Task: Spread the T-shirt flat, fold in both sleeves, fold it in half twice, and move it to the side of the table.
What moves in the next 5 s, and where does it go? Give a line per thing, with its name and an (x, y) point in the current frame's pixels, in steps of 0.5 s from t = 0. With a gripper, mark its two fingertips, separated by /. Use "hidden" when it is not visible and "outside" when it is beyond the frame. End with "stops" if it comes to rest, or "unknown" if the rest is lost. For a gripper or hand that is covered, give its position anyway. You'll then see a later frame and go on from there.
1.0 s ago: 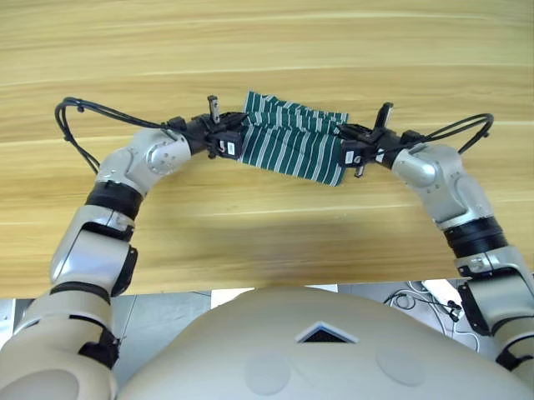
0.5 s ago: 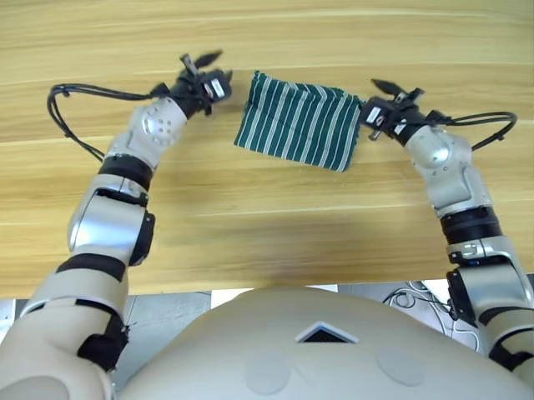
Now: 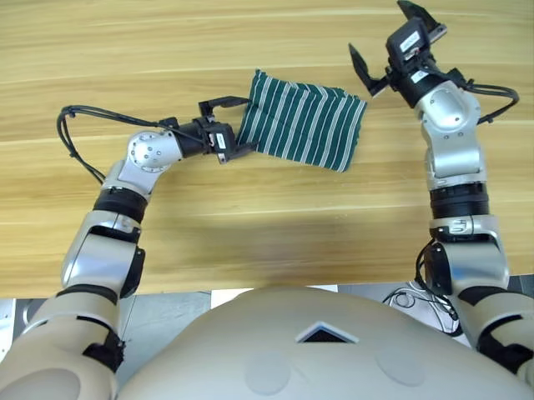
green striped T-shirt: (300, 122) (302, 122) (303, 122) (304, 121) (303, 120) (300, 118) (308, 117) (379, 126) (451, 136) (508, 143) (508, 143)
left gripper: (251, 101)/(258, 145) (260, 125)/(263, 173) (257, 108)/(260, 160) (252, 86)/(257, 139) (257, 85)/(256, 135) (246, 78)/(251, 128) (203, 51)/(231, 101) (183, 62)/(218, 92) (163, 73)/(204, 83) (146, 81)/(193, 77) (140, 79)/(189, 81)
right gripper: (350, 43)/(398, 1) (278, 66)/(310, 7) (261, 81)/(286, 22) (261, 92)/(285, 36) (283, 80)/(312, 30) (301, 63)/(339, 14) (269, 109)/(289, 57) (291, 98)/(320, 61) (313, 87)/(351, 65) (333, 79)/(379, 68) (345, 80)/(395, 67)

